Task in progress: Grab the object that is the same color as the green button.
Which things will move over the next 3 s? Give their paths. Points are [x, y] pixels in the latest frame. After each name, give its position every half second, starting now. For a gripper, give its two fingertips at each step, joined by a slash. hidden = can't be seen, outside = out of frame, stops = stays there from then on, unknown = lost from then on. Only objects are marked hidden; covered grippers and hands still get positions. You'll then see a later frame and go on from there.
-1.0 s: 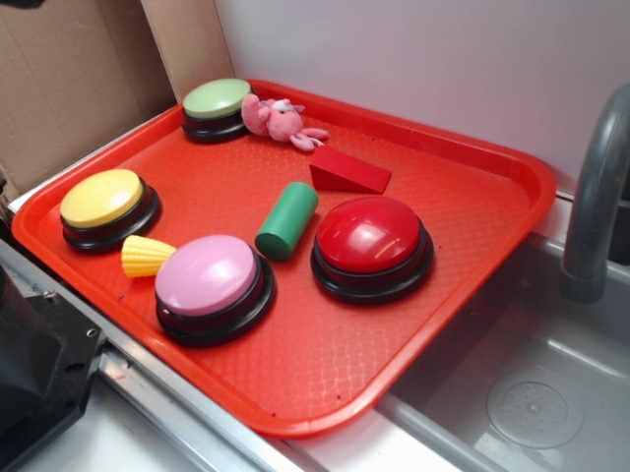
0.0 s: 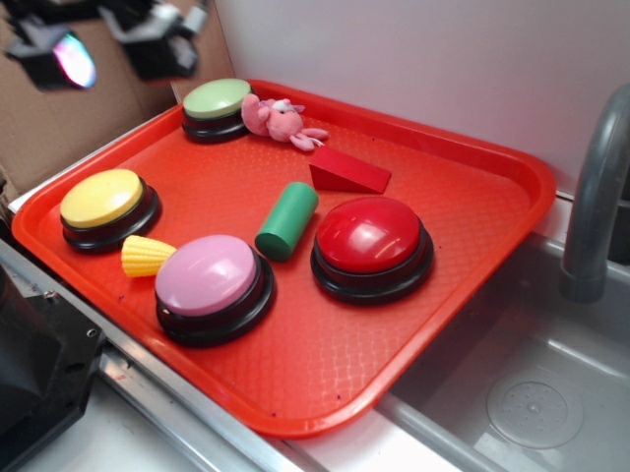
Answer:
green cylinder block: [286, 221] [286, 221] [286, 221] [283, 221] [278, 211] [256, 172] [216, 111]
robot's right gripper: [89, 92]/[170, 84] [209, 170]/[288, 158] [250, 212]/[325, 194] [255, 237]/[327, 221] [265, 232]/[320, 220] [242, 179]/[298, 174] [178, 50]/[228, 46]

